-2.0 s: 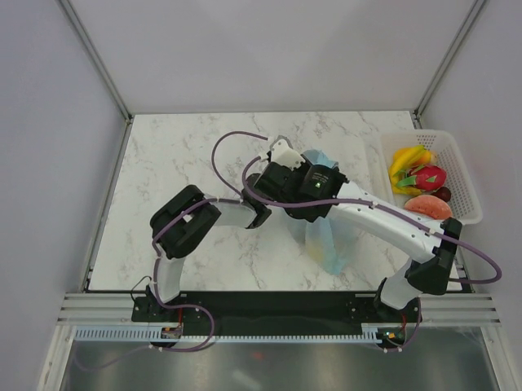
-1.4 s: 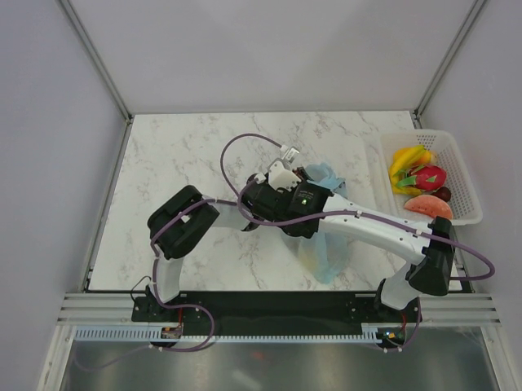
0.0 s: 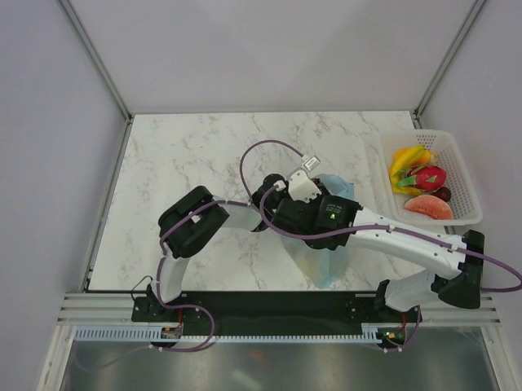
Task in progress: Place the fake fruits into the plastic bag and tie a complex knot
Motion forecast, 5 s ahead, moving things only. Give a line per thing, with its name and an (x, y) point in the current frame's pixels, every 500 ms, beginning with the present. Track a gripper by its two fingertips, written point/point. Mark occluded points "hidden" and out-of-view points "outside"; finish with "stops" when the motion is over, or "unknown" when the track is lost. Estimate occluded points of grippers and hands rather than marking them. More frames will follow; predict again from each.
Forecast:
right gripper: (313, 226)/(305, 232) (315, 228)/(306, 235) (317, 230)/(306, 239) (319, 231)/(308, 240) (322, 234)/(311, 241) (334, 232)/(323, 237) (344, 228)/(332, 233) (342, 229)/(331, 234) (344, 229)/(332, 235) (348, 227)/(333, 234) (354, 199)/(347, 207)

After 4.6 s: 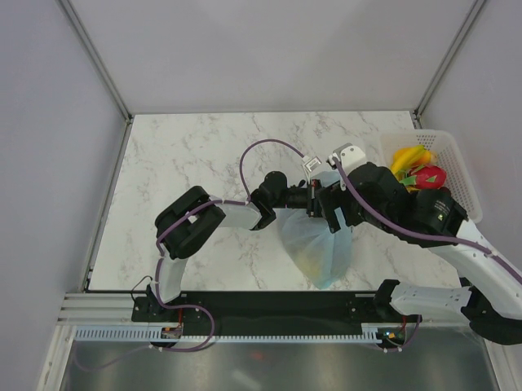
right gripper: (349, 226)/(333, 233) (355, 190)/(352, 198) (353, 188)/(354, 197) (343, 190)/(349, 203) (342, 187)/(348, 201) (350, 181)/(352, 194) (368, 191)/(372, 198) (355, 191)/(357, 194) stops

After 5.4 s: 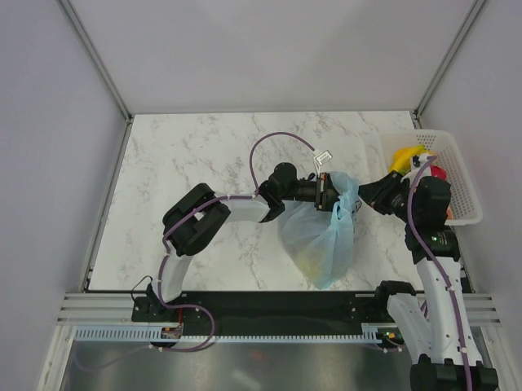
right gripper: (356, 189)/(358, 194) (356, 196)/(358, 200) (356, 197)/(357, 201) (355, 196)/(356, 201) (357, 196)/(357, 201) (361, 199)/(363, 202) (358, 199)/(360, 204) (355, 199)/(357, 207) (352, 200)/(353, 209) (354, 200)/(356, 206) (356, 200)/(357, 205)

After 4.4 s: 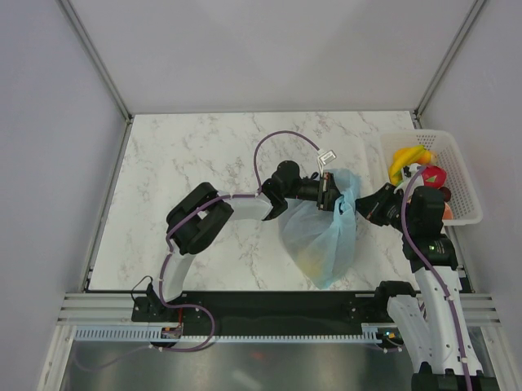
left gripper: (357, 204)/(356, 209) (357, 205)/(356, 209) (349, 211)/(349, 213) (336, 209)/(336, 212) (320, 209)/(320, 211) (328, 214)/(328, 217) (337, 215)/(337, 218) (343, 214)/(343, 218) (346, 211)/(346, 214) (338, 212)/(338, 214) (325, 201)/(325, 204)

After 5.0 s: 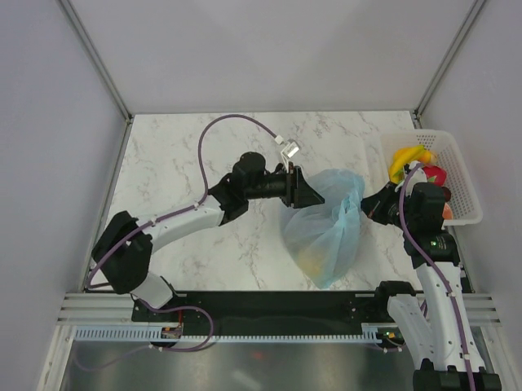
left gripper: (325, 200)/(325, 203) (363, 164)/(363, 168) (369, 175)/(355, 182) (370, 187)/(349, 194) (362, 201)/(343, 204) (359, 202)/(342, 204) (361, 189)/(340, 195) (331, 184)/(311, 197) (318, 195)/(318, 204) (322, 205)/(326, 212) (329, 212)/(329, 218)

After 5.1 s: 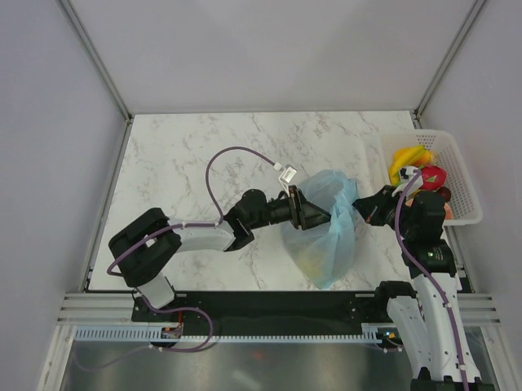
left gripper: (330, 214)/(330, 219) (336, 214)/(335, 218) (341, 213)/(340, 217) (345, 212)/(343, 216) (349, 211)/(347, 216) (338, 212)/(336, 216) (329, 213)/(328, 216) (329, 215)/(328, 217) (334, 215)/(333, 219) (343, 213)/(340, 218) (349, 212)/(345, 218)

